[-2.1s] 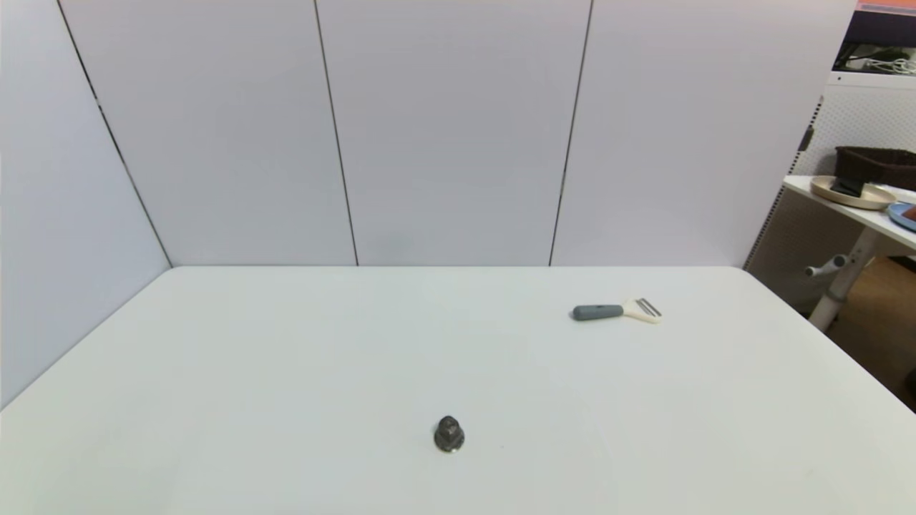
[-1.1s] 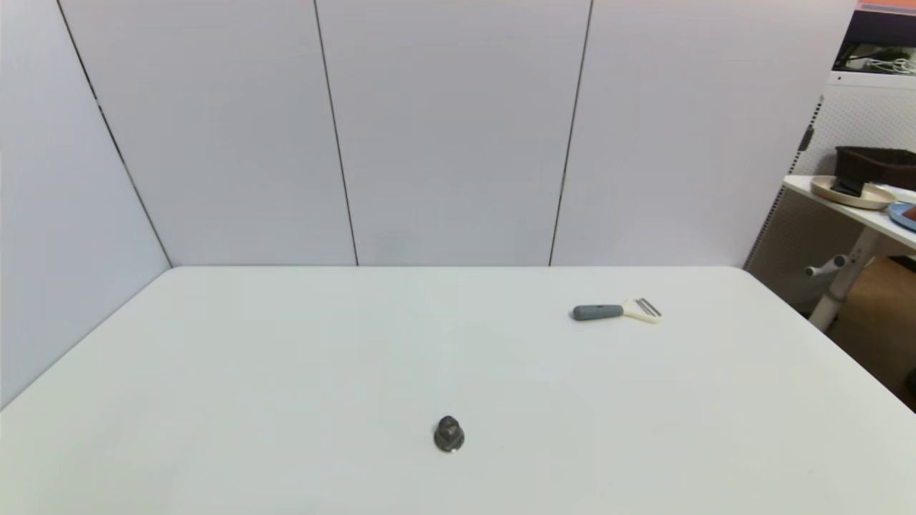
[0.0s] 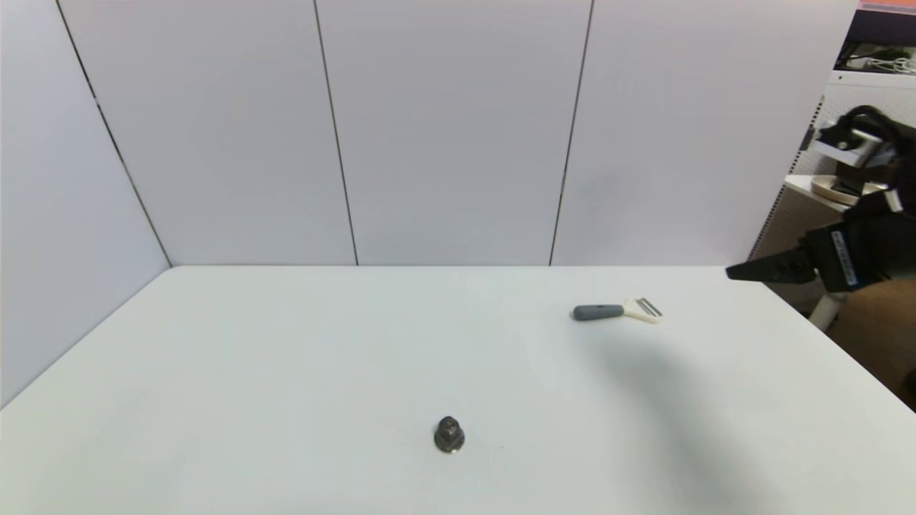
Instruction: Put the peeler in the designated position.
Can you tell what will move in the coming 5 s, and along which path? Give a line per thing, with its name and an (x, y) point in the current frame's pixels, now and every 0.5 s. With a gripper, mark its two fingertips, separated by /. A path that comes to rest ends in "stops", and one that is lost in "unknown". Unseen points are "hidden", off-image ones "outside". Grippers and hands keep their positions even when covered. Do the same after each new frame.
robot's right gripper: (732, 271)/(803, 248) (640, 269)/(667, 236) (635, 307)/(633, 259) (620, 311)/(615, 265) (613, 327)/(608, 284) (608, 331)/(604, 291) (605, 334)/(602, 296) (603, 338)/(600, 301) (602, 340)/(599, 303) (602, 332)/(600, 310) (602, 322)/(601, 317)

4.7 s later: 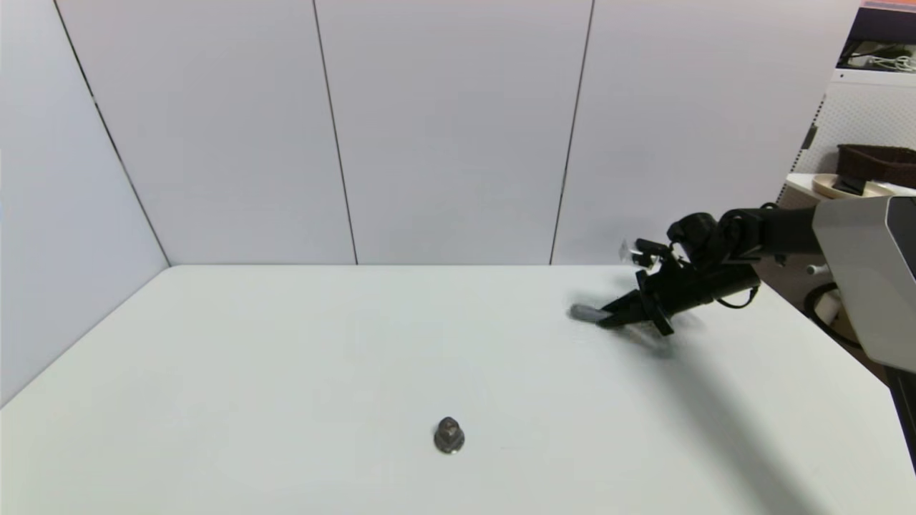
gray-handled white peeler: (618, 320) (616, 313) (600, 294) (586, 290) (581, 302) (551, 310) (501, 323) (463, 351) (449, 373) (450, 383) (452, 390)
robot's right gripper: (601, 324)/(601, 318) (603, 316)/(602, 311) (591, 292)/(590, 287) (558, 288)/(558, 283) (561, 306)/(562, 301) (540, 308)/(542, 303) (471, 323)/(473, 317) (438, 359)/(440, 352) (429, 380)/(430, 372) (430, 386)/(431, 378) (430, 396)/(434, 366)

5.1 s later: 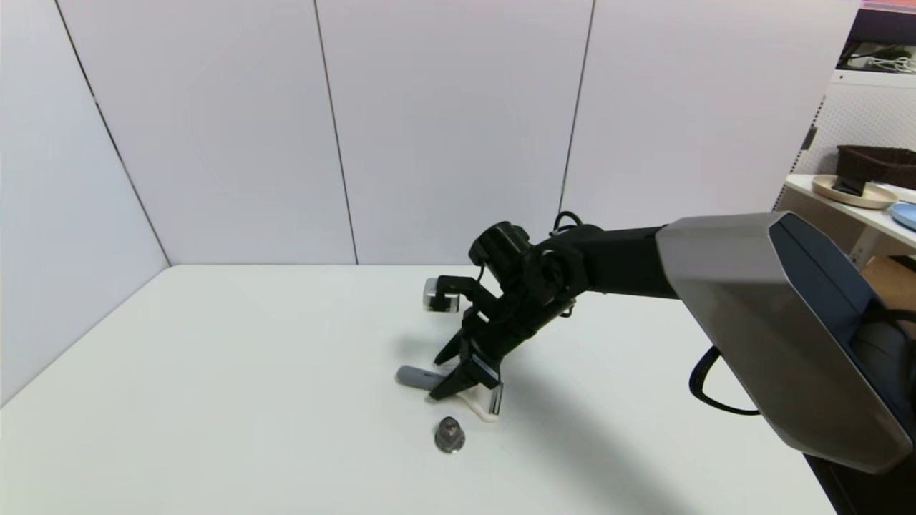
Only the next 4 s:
robot's right gripper: (429, 397)/(434, 363) (438, 350)/(450, 304) (555, 291)/(576, 243) (797, 318)/(846, 250) outside outside outside outside outside

